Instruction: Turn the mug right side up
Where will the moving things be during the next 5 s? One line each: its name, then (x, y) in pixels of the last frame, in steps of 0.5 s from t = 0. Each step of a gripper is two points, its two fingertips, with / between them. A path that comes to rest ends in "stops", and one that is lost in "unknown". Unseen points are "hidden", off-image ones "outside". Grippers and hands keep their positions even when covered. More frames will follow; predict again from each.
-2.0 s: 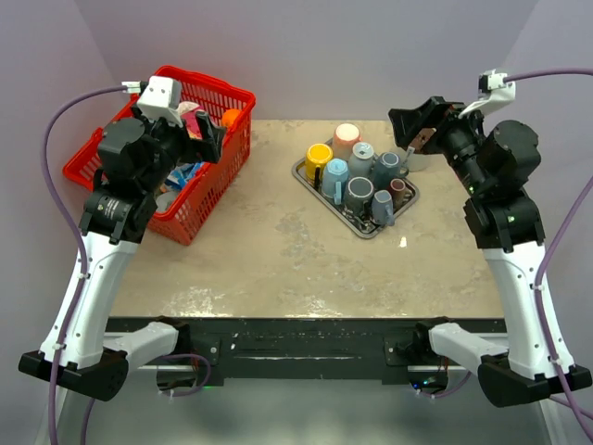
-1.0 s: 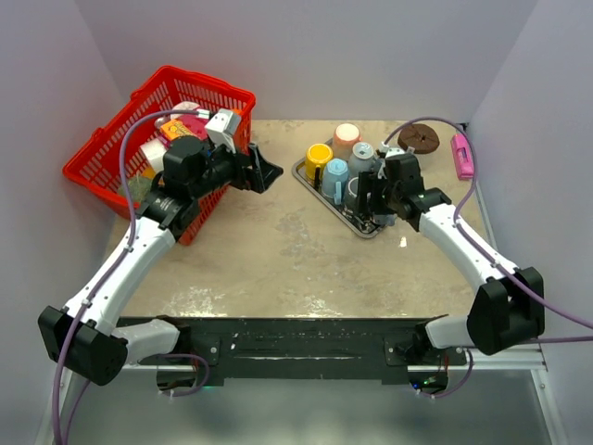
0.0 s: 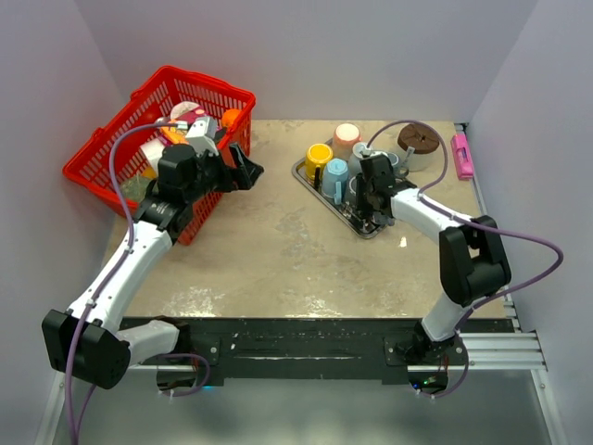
dark grey mug: (359, 195) (358, 194) (356, 189) (352, 180) (329, 164) (309, 156) (300, 155) (298, 155) (289, 166) (260, 196) hidden
robot's left gripper: (233, 169)/(262, 168) (240, 176)/(267, 177) (259, 189)/(279, 191) (282, 203)/(296, 205) (296, 204)/(303, 206) (301, 194)/(305, 192) (302, 182)/(301, 179) (301, 181)/(300, 179) (287, 189)/(289, 187) (253, 212)/(258, 211) (234, 220)/(239, 220)
robot's right gripper: (360, 204)/(367, 205) (361, 203)/(366, 203) (364, 198)/(369, 198) (360, 193)/(364, 193) (333, 182)/(335, 184) (319, 170)/(320, 171) (309, 177)/(310, 177) (303, 178)/(304, 179) (299, 191)/(313, 197) (313, 203)/(337, 212) (319, 206)/(344, 214)

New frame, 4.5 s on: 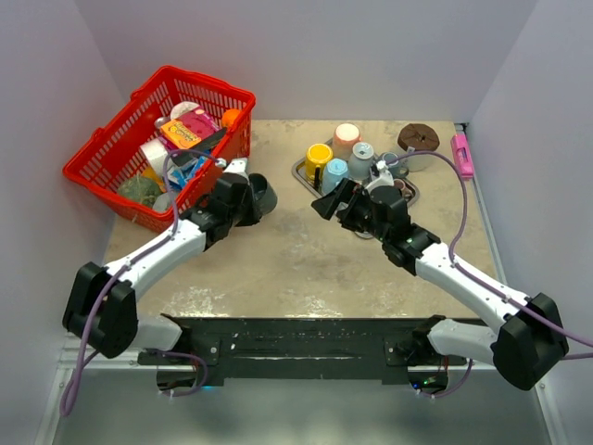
dark grey mug: (259, 196) hidden hidden hidden (232, 212) stops
light blue faceted mug: (335, 179) (335, 179) (335, 179) (335, 179) (335, 179) hidden (335, 179) (335, 182) (334, 183) (325, 166) (313, 149)
robot's left gripper: (253, 212)/(258, 211) (234, 220)/(239, 220) (230, 229)/(235, 228) (217, 225)/(248, 221) (232, 197)/(264, 197) (246, 187)/(276, 194) (247, 189)/(277, 196) (247, 190)/(277, 197) (251, 191)/(280, 198) (270, 196)/(293, 203) (294, 189)/(303, 195)
robot's right gripper: (313, 203)/(337, 212) (319, 206)/(344, 214) (318, 207)/(343, 215) (318, 206)/(345, 213) (321, 189)/(352, 189) (326, 196)/(351, 194) (334, 193)/(348, 192) (341, 189)/(344, 189) (341, 197)/(345, 197) (332, 183)/(335, 184) (316, 166)/(317, 167)

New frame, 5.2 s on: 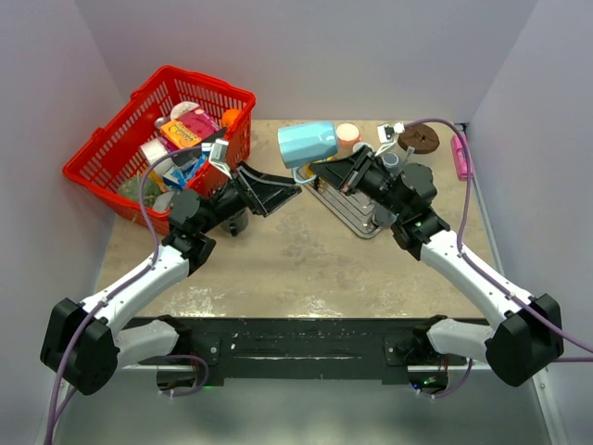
light blue faceted mug: (308, 146) (298, 155) (302, 153) (302, 160) (290, 173) (278, 186) hidden (269, 190) stops
robot's left gripper: (295, 181)/(300, 187) (298, 180)/(302, 182) (301, 181)/(301, 182) (298, 187)/(299, 187) (277, 187)/(281, 186) (273, 209)/(278, 209) (268, 211)/(272, 212) (263, 212)/(268, 212) (257, 203)/(280, 203) (252, 183)/(284, 185) (256, 198)/(285, 204)
robot's right gripper: (311, 166)/(312, 166) (303, 177)/(303, 177) (303, 175)/(304, 176) (299, 180)/(307, 182) (316, 187)/(339, 197) (338, 190)/(368, 199) (341, 197)/(372, 205) (339, 199)/(370, 206) (339, 202)/(370, 208) (365, 202)/(398, 205) (371, 210)/(397, 207)

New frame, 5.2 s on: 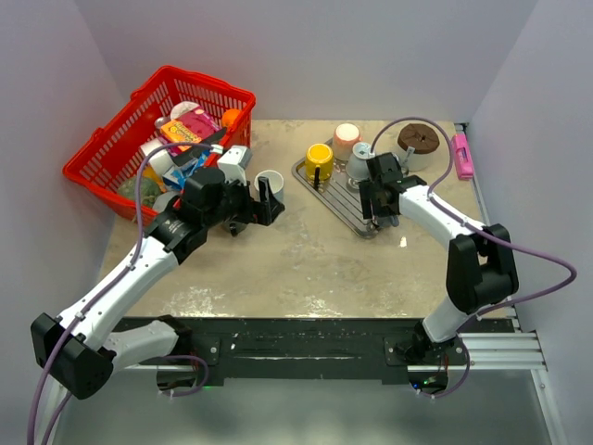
small grey-blue printed mug: (385, 210) (378, 212) (375, 212) (371, 211) (360, 201) (334, 163) (320, 150) (311, 155) (311, 154) (309, 158) (295, 167)
robot's left gripper: (254, 200)/(283, 206) (254, 201)/(283, 207) (258, 205)/(286, 211) (259, 206)/(287, 212) (264, 207)/(291, 214) (290, 196)/(310, 206) (304, 177)/(314, 189) (305, 174)/(310, 180) (306, 175)/(307, 176) (303, 177)/(305, 178) (288, 184)/(292, 185)
robot's right gripper: (372, 214)/(398, 210) (373, 219)/(390, 217) (376, 217)/(388, 215) (379, 212)/(382, 211) (367, 212)/(371, 212) (340, 176)/(343, 176) (321, 168)/(322, 167) (313, 174)/(313, 173) (311, 173)/(311, 172) (307, 178)/(313, 176) (331, 182)/(358, 187)

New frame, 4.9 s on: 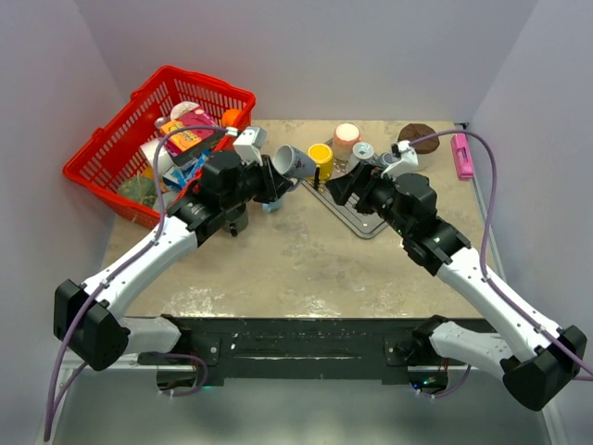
small grey-blue printed mug: (294, 164) (301, 192) (296, 200) stops
yellow mug with black handle: (319, 162) (319, 162) (319, 162) (319, 162) (319, 162) (319, 162) hidden hidden hidden (325, 166) (326, 152)
robot's left gripper: (288, 182)/(292, 183) (294, 207)/(298, 207) (290, 211)/(294, 212) (287, 215)/(292, 216) (282, 206)/(305, 212) (264, 179)/(297, 188) (261, 180)/(293, 191) (263, 188)/(294, 199) (262, 190)/(293, 201) (263, 192)/(294, 204) (266, 194)/(296, 205)
robot's right gripper: (328, 182)/(354, 187) (346, 193)/(377, 201) (349, 195)/(380, 202) (349, 197)/(380, 205) (346, 199)/(377, 206) (319, 188)/(349, 191) (308, 173)/(332, 174) (310, 168)/(325, 169) (319, 170)/(321, 170) (325, 172)/(326, 172) (330, 159)/(332, 160)

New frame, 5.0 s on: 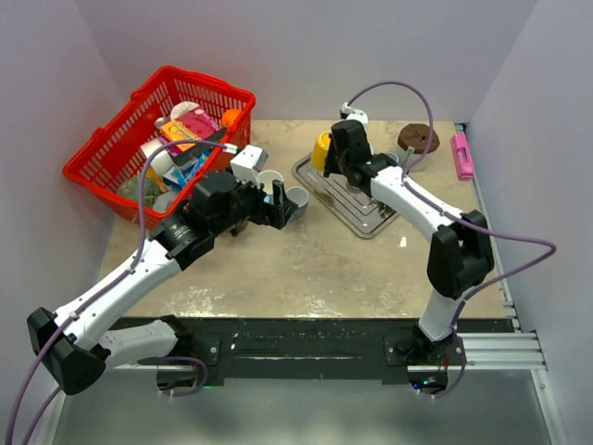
yellow mug with black handle: (326, 152) (316, 136) (301, 111) (307, 108) (299, 122) (297, 126) (294, 135) (260, 179) (247, 230) (237, 254) hidden
robot's left gripper: (266, 194)/(296, 205) (269, 183)/(298, 194) (284, 161)/(304, 175) (292, 151)/(299, 168) (300, 147)/(303, 161) (307, 156)/(307, 157) (304, 160)/(305, 161) (261, 199)/(265, 199) (240, 248)/(245, 248) (231, 271)/(236, 270) (221, 275)/(226, 274)
robot's right gripper: (330, 159)/(332, 160) (326, 151)/(327, 151) (319, 134)/(320, 133) (330, 132)/(330, 132) (322, 150)/(321, 149) (315, 154)/(314, 153) (308, 161)/(312, 152) (325, 179)/(350, 181) (331, 190)/(360, 195) (330, 193)/(359, 199) (331, 195)/(360, 201)

